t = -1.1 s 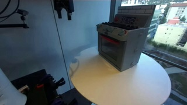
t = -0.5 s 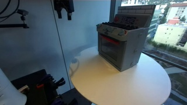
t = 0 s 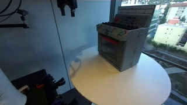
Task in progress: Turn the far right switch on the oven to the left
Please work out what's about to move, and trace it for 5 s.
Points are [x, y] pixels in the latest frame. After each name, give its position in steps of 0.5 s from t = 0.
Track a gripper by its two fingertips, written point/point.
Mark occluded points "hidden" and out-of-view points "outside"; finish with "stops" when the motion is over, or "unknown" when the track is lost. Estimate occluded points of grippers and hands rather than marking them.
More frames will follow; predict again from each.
gripper: [72, 17]/[64, 16] [83, 10]/[74, 10] [94, 4]/[87, 6] [104, 6]/[97, 7] [106, 8]/[99, 8] [108, 8]/[101, 8] [115, 11]/[110, 9] [119, 21]/[115, 17] [122, 27]/[118, 21] [122, 31]/[120, 25] [122, 33]/[119, 26]

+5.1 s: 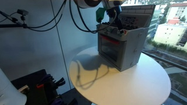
gripper: [122, 33]/[119, 26] [122, 33]/[119, 27] [122, 33]/[120, 29] [122, 32]/[122, 31] [122, 32]/[122, 31] [122, 32]/[121, 31] [122, 31]/[121, 30] [121, 28]/[119, 27] [113, 23]/[107, 22] [104, 19]/[97, 18] [93, 16]/[88, 16]

